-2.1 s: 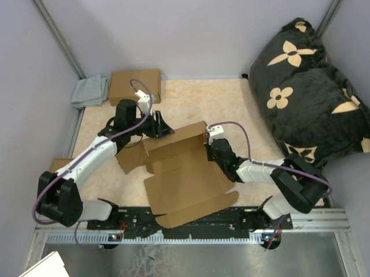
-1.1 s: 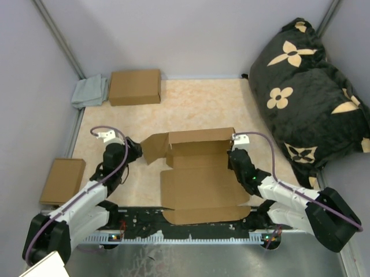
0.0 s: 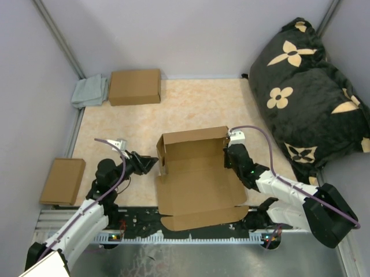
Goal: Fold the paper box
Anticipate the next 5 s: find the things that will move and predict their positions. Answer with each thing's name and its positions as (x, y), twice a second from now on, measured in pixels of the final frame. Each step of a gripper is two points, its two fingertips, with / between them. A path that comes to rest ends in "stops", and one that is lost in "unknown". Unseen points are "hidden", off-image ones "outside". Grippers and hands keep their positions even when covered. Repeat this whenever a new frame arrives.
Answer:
brown cardboard box: (201, 178) (200, 179) (198, 178) (193, 172) (192, 170) (190, 169) (187, 165) (182, 166) (182, 159) stops
robot's left gripper: (151, 157)/(157, 158) (155, 159)/(161, 161) (161, 154)/(167, 156) (158, 140)/(166, 140) (164, 132)/(164, 132) (154, 140)/(157, 139) (154, 142)/(165, 142) (148, 133)/(160, 132) (132, 137)/(145, 137) (127, 149)/(140, 149) (130, 154)/(142, 154)
robot's right gripper: (226, 154)/(226, 154) (225, 155)/(225, 155) (224, 153)/(224, 153) (222, 150)/(222, 150) (223, 149)/(223, 149) (219, 149)/(219, 149) (217, 146)/(217, 146) (209, 148)/(214, 148) (209, 136)/(221, 135) (194, 107)/(206, 101) (180, 107)/(188, 99)

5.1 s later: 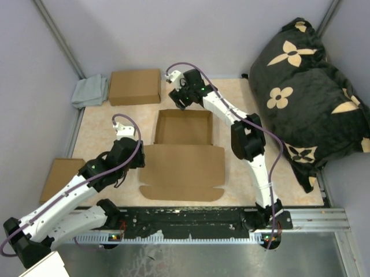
brown cardboard box: (182, 156) (182, 156) (179, 152) (175, 146) (172, 150) (172, 151) (172, 151) (174, 150) (178, 149) (181, 150) (182, 151)
robot's left gripper: (131, 155)/(143, 155) (131, 155)/(143, 155) (131, 155)/(142, 155) (131, 155)/(142, 155) (129, 154)/(140, 153) (128, 154)/(140, 153) (128, 154)/(140, 153) (129, 154)/(140, 153) (134, 156)/(145, 154) (131, 141)/(142, 137) (133, 121)/(144, 116)
robot's right gripper: (177, 106)/(184, 98) (175, 115)/(181, 106) (179, 115)/(181, 114) (218, 152)/(222, 151) (190, 177)/(205, 172) (210, 148)/(214, 147) (206, 149)/(213, 146) (205, 149)/(208, 148) (210, 160)/(210, 160) (211, 163)/(216, 163) (192, 123)/(209, 118)

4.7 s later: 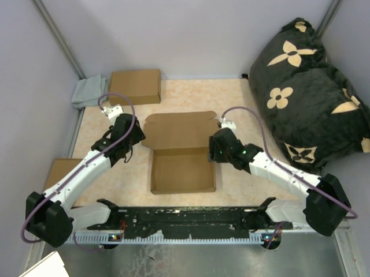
brown cardboard box: (182, 151) (182, 151) (182, 151) (182, 151) (182, 151) (182, 152) (181, 154) (179, 149) (177, 138) (179, 132) (181, 132)
robot's left gripper: (130, 136)/(140, 131) (126, 124)/(135, 118) (128, 120)/(138, 115) (136, 126)/(145, 122) (143, 129)/(150, 125) (148, 129)/(152, 127) (154, 131)/(154, 131) (150, 121)/(150, 121) (146, 113)/(146, 113) (149, 109)/(149, 109) (150, 112)/(150, 112)
robot's right gripper: (209, 154)/(221, 154) (209, 116)/(209, 116) (214, 115)/(231, 120) (212, 124)/(226, 128) (210, 126)/(217, 129) (209, 122)/(215, 123) (207, 125)/(213, 125) (209, 126)/(214, 126) (212, 118)/(215, 117) (212, 117)/(214, 116) (215, 111)/(232, 109)

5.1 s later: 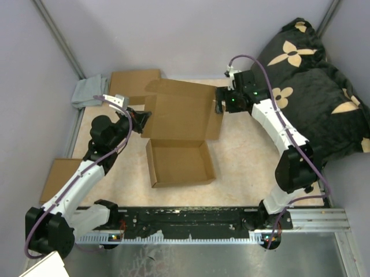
brown cardboard box: (181, 132) (181, 132) (182, 130) (189, 129) (190, 131) (189, 132) (187, 134) (186, 134) (185, 133) (182, 131) (183, 129)
robot's left gripper: (150, 112)/(150, 112) (151, 112)/(151, 112) (150, 111)/(150, 111) (136, 97)/(144, 99) (146, 100)/(154, 102) (148, 100)/(156, 103) (147, 99)/(154, 102) (152, 101)/(156, 103) (156, 103)/(156, 103) (149, 105)/(149, 105) (151, 107)/(151, 107)
robot's right gripper: (216, 111)/(233, 109) (213, 113)/(217, 112) (213, 114)/(213, 114) (228, 113)/(228, 113) (227, 118)/(227, 118) (225, 119)/(225, 119) (223, 121)/(223, 121) (223, 123)/(223, 123) (221, 120)/(222, 120) (218, 117)/(221, 115) (219, 114)/(219, 114)

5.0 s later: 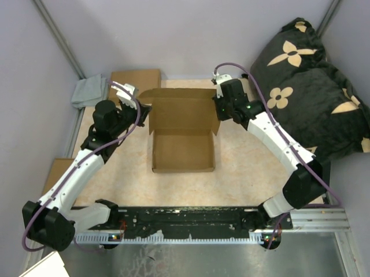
brown cardboard box: (183, 129) (183, 125) (184, 137) (185, 139) (182, 147) (186, 151) (187, 155) (187, 155) (186, 154) (188, 148) (189, 148)
robot's left gripper: (151, 107)/(151, 107) (154, 105)/(154, 105) (155, 119)/(155, 119) (156, 123)/(156, 123) (154, 136)/(155, 136) (145, 157)/(149, 156) (135, 153)/(139, 152) (145, 156)/(152, 155) (155, 159)/(161, 158) (160, 151)/(166, 150) (148, 143)/(162, 141)
robot's right gripper: (218, 113)/(218, 113) (218, 109)/(218, 109) (217, 120)/(217, 120) (216, 122)/(216, 122) (213, 139)/(215, 138) (214, 169)/(224, 167) (216, 173)/(219, 172) (209, 146)/(227, 144) (205, 149)/(220, 147) (204, 145)/(218, 143) (209, 140)/(228, 138)

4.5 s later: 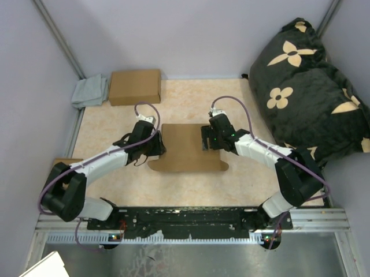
robot's left gripper: (160, 151)/(166, 150) (147, 143)/(162, 141) (149, 159)/(162, 159) (153, 161)/(165, 161) (158, 164)/(168, 164) (159, 165)/(168, 165) (160, 165)/(168, 165) (162, 167)/(169, 167) stops
robot's right gripper: (204, 145)/(218, 143) (209, 140)/(229, 139) (212, 166)/(230, 165) (209, 167)/(226, 165) (204, 171)/(221, 168) (203, 171)/(220, 168) (205, 171)/(222, 168) stops

